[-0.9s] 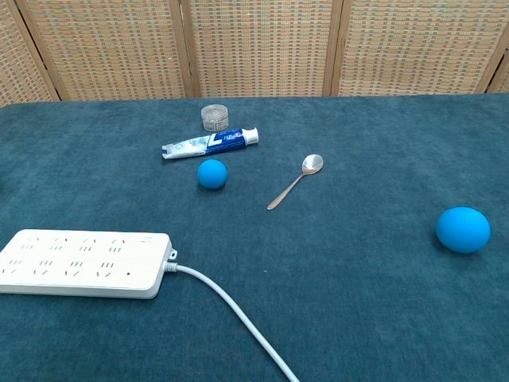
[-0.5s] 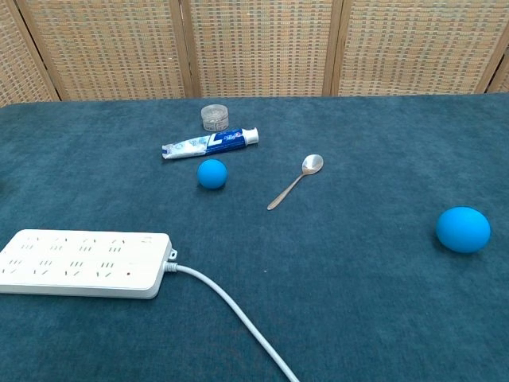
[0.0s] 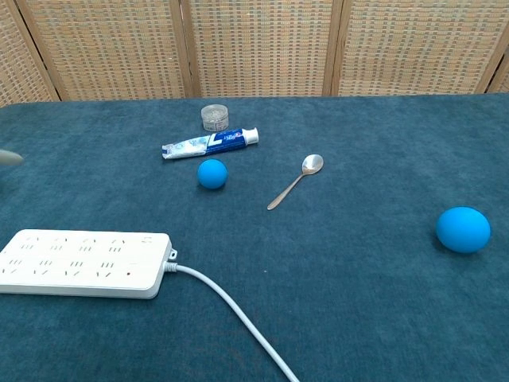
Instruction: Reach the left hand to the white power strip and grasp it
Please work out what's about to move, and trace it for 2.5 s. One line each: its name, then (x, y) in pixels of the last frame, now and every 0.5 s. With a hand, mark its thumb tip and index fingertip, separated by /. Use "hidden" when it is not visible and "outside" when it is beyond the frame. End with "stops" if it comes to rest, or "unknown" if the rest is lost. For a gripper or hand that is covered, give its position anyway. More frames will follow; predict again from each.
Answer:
left robot hand: (0, 195)/(21, 160) (64, 249)/(114, 232) (86, 268)/(136, 257) (88, 269)/(137, 260) (85, 258)/(133, 251) outside

